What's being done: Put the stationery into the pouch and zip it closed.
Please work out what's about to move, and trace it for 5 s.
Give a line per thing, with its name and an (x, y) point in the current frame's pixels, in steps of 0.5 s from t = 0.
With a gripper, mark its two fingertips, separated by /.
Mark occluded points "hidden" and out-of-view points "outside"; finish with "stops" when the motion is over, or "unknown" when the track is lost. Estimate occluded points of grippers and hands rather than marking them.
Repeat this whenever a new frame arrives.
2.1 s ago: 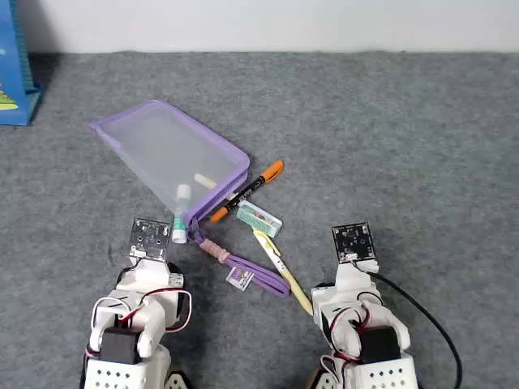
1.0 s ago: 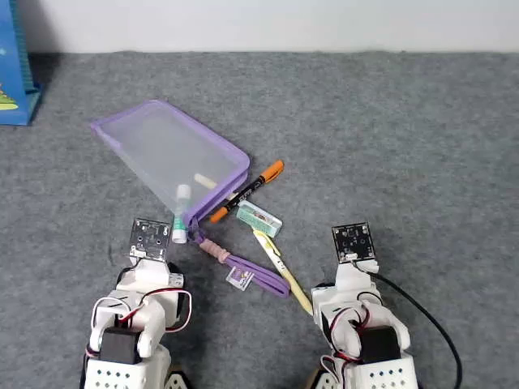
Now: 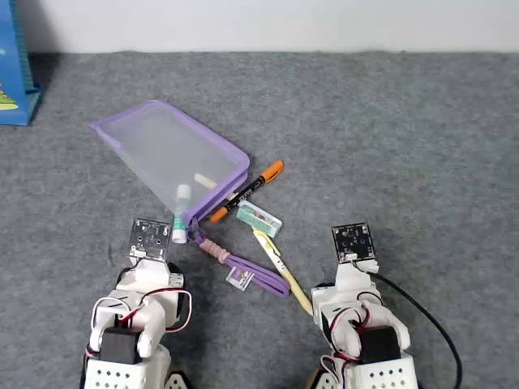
purple mesh zip pouch: (174, 160) (174, 160) (174, 160) (174, 160) (174, 160) (174, 160) (175, 160) (181, 159) (187, 158) stops
right gripper: (338, 285)/(348, 284) (331, 277)/(341, 274) (311, 271)/(322, 265) (292, 264)/(303, 256) (252, 270)/(270, 250) (239, 264)/(252, 248) (243, 263)/(251, 253) (255, 265)/(264, 256) (268, 267)/(277, 259) (242, 261)/(262, 240) (238, 251)/(258, 232)

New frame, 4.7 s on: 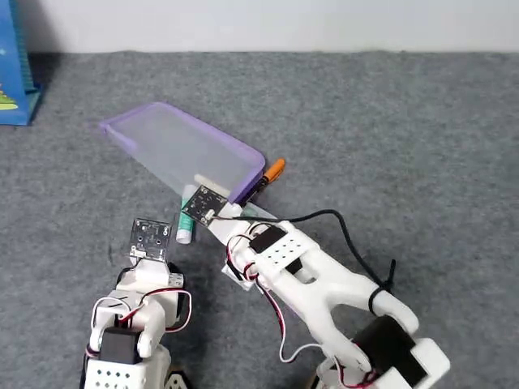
purple mesh zip pouch: (187, 158) (187, 158) (187, 158) (188, 159) (192, 166) (196, 171) (199, 174) (199, 175) (195, 179) (195, 179) (187, 177)
orange and black marker: (252, 193) (253, 193) (254, 193) (255, 194) (268, 204) (274, 209) stops
left gripper: (149, 271)/(159, 272) (149, 271)/(159, 272) (149, 271)/(159, 272) (149, 271)/(159, 272) (149, 271)/(159, 272) (149, 271)/(159, 272) (152, 268)/(163, 269) (167, 251)/(181, 253) (178, 236)/(223, 246) (174, 224)/(217, 232) (173, 224)/(199, 230)
right gripper: (238, 256)/(259, 235) (238, 248)/(258, 229) (241, 244)/(254, 232) (243, 243)/(253, 235) (246, 244)/(255, 236) (250, 246)/(259, 238) (253, 247)/(263, 239) (253, 248)/(263, 240) (242, 257)/(252, 249) (242, 257)/(252, 249) (235, 269)/(245, 260)

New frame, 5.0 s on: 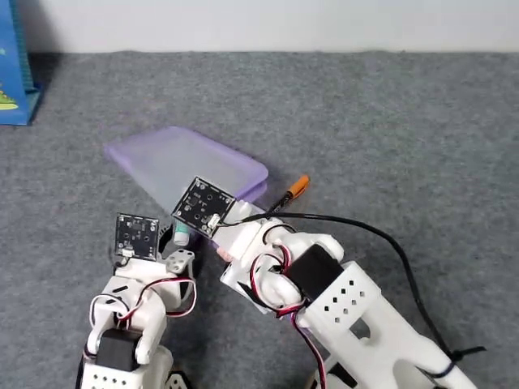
purple mesh zip pouch: (187, 177) (245, 187) (250, 191) (280, 199) (280, 207) (275, 210) (262, 209) (222, 207) (179, 210) (163, 217) (152, 216)
left gripper: (173, 224)/(199, 230) (172, 224)/(179, 226) (173, 225)/(186, 229) (176, 232)/(222, 243) (181, 230)/(234, 249) (178, 225)/(223, 245) (173, 221)/(198, 237) (156, 217)/(165, 230) (116, 219)/(128, 230) (95, 229)/(108, 238) (79, 225)/(92, 231)
right gripper: (235, 269)/(245, 260) (254, 263)/(264, 254) (293, 263)/(303, 254) (293, 275)/(303, 267) (290, 281)/(300, 273) (290, 285)/(300, 277) (295, 289)/(304, 280) (298, 292)/(314, 274) (302, 282)/(328, 253) (305, 261)/(332, 241) (291, 245)/(317, 229)

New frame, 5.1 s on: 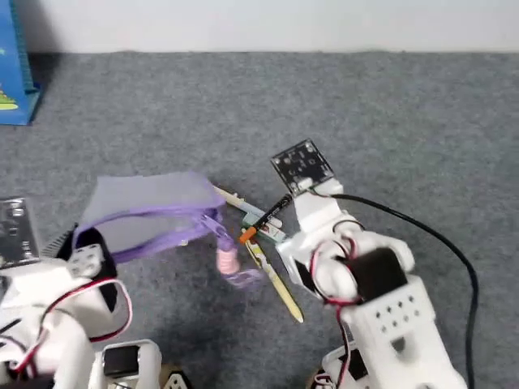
purple mesh zip pouch: (150, 216) (135, 210) (120, 205) (120, 205) (120, 205) (121, 202) (122, 203) (122, 203) (122, 205) stops
yellow pen: (273, 276) (273, 276) (273, 276) (271, 278) (281, 288) (287, 262) (234, 207) (182, 194) hidden hidden hidden
left gripper: (76, 224)/(89, 229) (65, 218)/(78, 221) (54, 212)/(66, 212) (54, 212)/(66, 212) (54, 212)/(66, 212) (56, 211)/(69, 212) stops
right gripper: (289, 241)/(315, 227) (272, 246)/(297, 232) (255, 250)/(280, 237) (254, 255)/(268, 248) (258, 255)/(270, 248) (266, 234)/(283, 226) (221, 204)/(240, 193) (172, 190)/(201, 174) (148, 195)/(179, 166) (123, 199)/(157, 157) (168, 189)/(198, 160)

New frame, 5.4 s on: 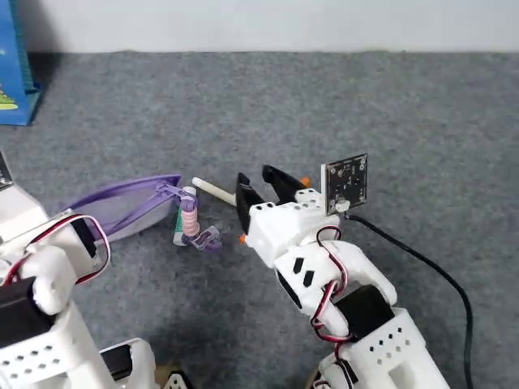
orange and black marker: (274, 210) (274, 210) (274, 210) (284, 211) (293, 212) (298, 212) (286, 205) (276, 218) (269, 256) (234, 239) (194, 225)
right gripper: (241, 173)/(265, 167) (268, 176)/(297, 178) (282, 183)/(310, 189) (293, 184)/(315, 189) (304, 184)/(321, 190) (310, 180)/(323, 185) (294, 155)/(310, 160) (277, 154)/(299, 155) (264, 209)/(288, 195) (235, 212)/(262, 189) (189, 207)/(213, 183)

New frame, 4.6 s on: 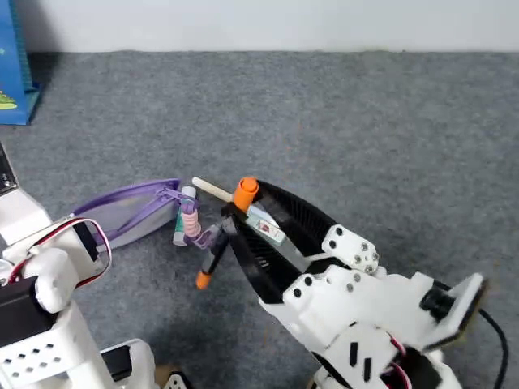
orange and black marker: (225, 233) (186, 224) (146, 215) (127, 211) (135, 213) stops
cream and pale blue pen: (238, 203) (238, 203) (238, 203) (238, 203) (238, 203) (238, 203) (238, 203) (239, 199) (249, 197) (270, 203) (297, 213)
green eraser: (264, 229) (264, 229) (264, 229) (264, 229) (264, 229) hidden (264, 229) hidden hidden (219, 271) (221, 271)
right gripper: (229, 209)/(256, 185) (179, 207)/(202, 182) (130, 205)/(148, 180) (112, 203)/(131, 173) (177, 204)/(195, 178) (251, 216)/(264, 206) (248, 224)/(266, 209) (240, 210)/(254, 196) (247, 203)/(256, 194) (265, 206)/(275, 199) (292, 216)/(302, 209)

